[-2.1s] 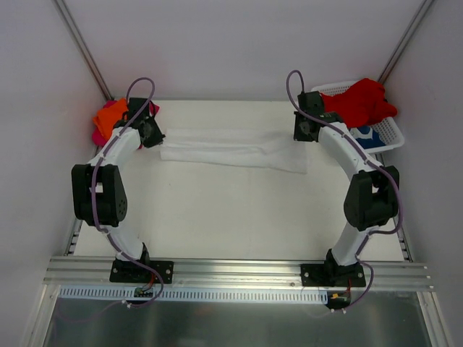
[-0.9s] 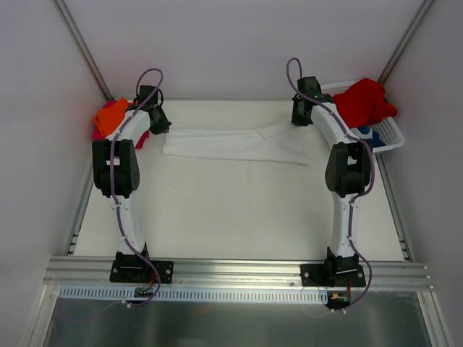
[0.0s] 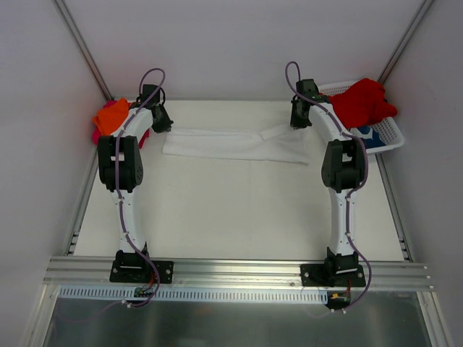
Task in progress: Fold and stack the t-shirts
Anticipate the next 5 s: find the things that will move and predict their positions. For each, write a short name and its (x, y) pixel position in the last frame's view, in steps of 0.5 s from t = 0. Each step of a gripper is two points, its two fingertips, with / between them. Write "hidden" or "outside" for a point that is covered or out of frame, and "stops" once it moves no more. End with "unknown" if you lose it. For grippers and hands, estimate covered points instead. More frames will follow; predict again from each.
white t-shirt: (238, 145) (238, 145) (238, 145) (238, 145) (239, 145) (241, 146) (248, 150) (257, 160) (258, 170) (255, 175) (252, 174)
robot's left gripper: (168, 130)/(169, 129) (162, 132)/(176, 125) (161, 134)/(175, 126) (169, 135)/(184, 129) (171, 147)/(186, 141) (176, 149)/(190, 143) (185, 166)/(200, 161) (193, 197)/(210, 194) (211, 219)/(229, 219) (220, 224)/(238, 224) (230, 228)/(248, 229)
robot's right gripper: (297, 128)/(297, 128) (292, 128)/(303, 129) (293, 127)/(305, 128) (269, 136)/(280, 135) (270, 141)/(281, 141) (269, 141)/(280, 140) (270, 139)/(281, 139) (277, 136)/(288, 137) (277, 143)/(288, 145) (272, 159)/(283, 161) (264, 146)/(274, 149)

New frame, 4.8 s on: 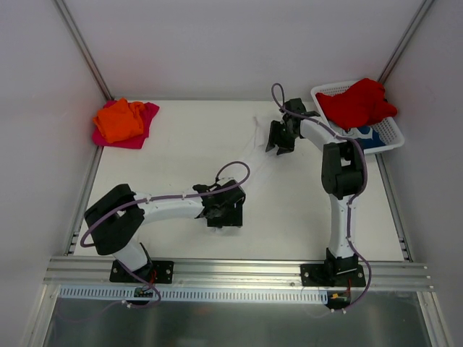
robot's left gripper: (221, 227)/(239, 226) (244, 230)/(262, 232) (265, 234)/(282, 238) (261, 234)/(283, 239) (242, 216)/(268, 225) (217, 197)/(243, 201) (190, 209)/(216, 212) (187, 211)/(213, 214) (185, 209)/(211, 210) (178, 210)/(204, 208) (179, 211)/(205, 208)
robot's right gripper: (268, 151)/(278, 153) (262, 143)/(272, 146) (254, 143)/(263, 145) (246, 144)/(255, 145) (257, 143)/(267, 144) (262, 130)/(273, 131) (269, 168)/(281, 168) (262, 196)/(275, 194) (254, 212)/(267, 209) (264, 210)/(276, 212) (262, 223)/(273, 227)

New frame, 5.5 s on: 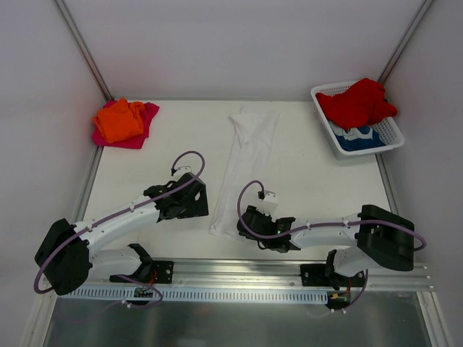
white t-shirt: (246, 171) (247, 171) (248, 171) (248, 171) (248, 171) (249, 171) (249, 171) (251, 171) (254, 163) (255, 153) (255, 153)
robot's left gripper: (178, 213)/(204, 210) (186, 217)/(211, 215) (206, 218)/(231, 218) (207, 214)/(232, 213) (207, 225)/(226, 224) (212, 230)/(222, 230) (224, 231)/(225, 231) (229, 224)/(230, 224) (235, 202)/(236, 202) (234, 174)/(235, 174) (239, 162)/(240, 162)
robot's right gripper: (240, 225)/(247, 227) (249, 225)/(249, 225) (250, 226)/(250, 226) (250, 227)/(250, 227) (250, 226)/(250, 226) (251, 225)/(251, 225) (252, 226)/(252, 226) (256, 222)/(256, 222) (262, 206)/(262, 206) (274, 181)/(274, 181) (275, 169)/(275, 169)

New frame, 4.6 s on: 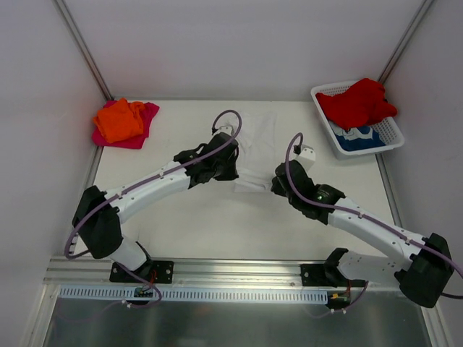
robot's left gripper: (234, 173)/(235, 173) (239, 161)/(240, 161) (236, 153)/(237, 153) (238, 149)/(238, 149) (236, 152)/(237, 152) (238, 149)/(238, 149) (240, 144)/(243, 143) (222, 150)/(243, 148) (221, 152)/(244, 151) (223, 165)/(246, 164) (222, 172)/(245, 171)
robot's right gripper: (275, 180)/(275, 180) (275, 168)/(275, 168) (270, 157)/(270, 157) (271, 152)/(271, 152) (269, 153)/(269, 153) (271, 153)/(271, 153) (274, 149)/(274, 149) (274, 147)/(283, 149) (269, 146)/(278, 148) (263, 155)/(272, 156) (261, 163)/(270, 164)

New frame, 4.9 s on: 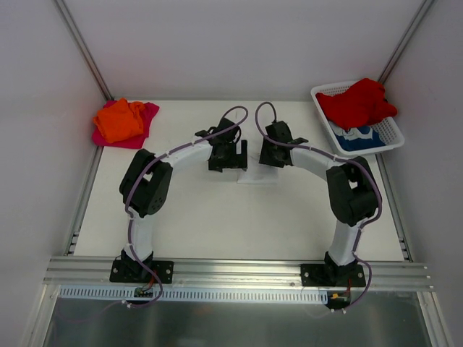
robot's left gripper: (223, 170)/(246, 169) (218, 175)/(241, 174) (222, 167)/(245, 166) (219, 170)/(242, 170) (218, 171)/(241, 171) (218, 172)/(241, 172) (218, 172)/(241, 172) (219, 173)/(242, 173) (216, 174)/(239, 174) (211, 177)/(235, 177) (214, 179)/(238, 179)
robot's right gripper: (262, 162)/(270, 163) (256, 156)/(265, 158) (256, 156)/(264, 158) (256, 155)/(264, 157) (255, 148)/(263, 150) (254, 144)/(262, 146) (263, 131)/(271, 134) (277, 126)/(284, 129) (283, 137)/(292, 140) (270, 156)/(280, 158) (272, 167)/(283, 169)

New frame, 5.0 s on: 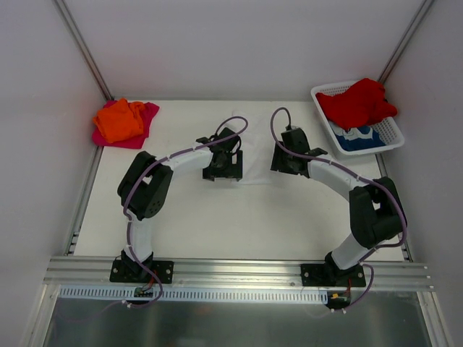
robot's left gripper: (214, 179)/(238, 179) (216, 179)/(239, 178) (220, 177)/(243, 176) (226, 175)/(246, 174) (229, 177)/(250, 175) (229, 180)/(249, 179) (225, 181)/(244, 180) (224, 175)/(235, 174) (231, 178)/(241, 178) (237, 181)/(238, 181) (235, 189)/(236, 189)
robot's right gripper: (272, 167)/(283, 169) (266, 172)/(277, 174) (267, 177)/(277, 179) (267, 178)/(276, 179) (266, 179)/(274, 180) (265, 177)/(272, 178) (265, 176)/(271, 178) (265, 176)/(271, 178) (265, 177)/(271, 178) (267, 177)/(267, 177) (269, 180)/(269, 180)

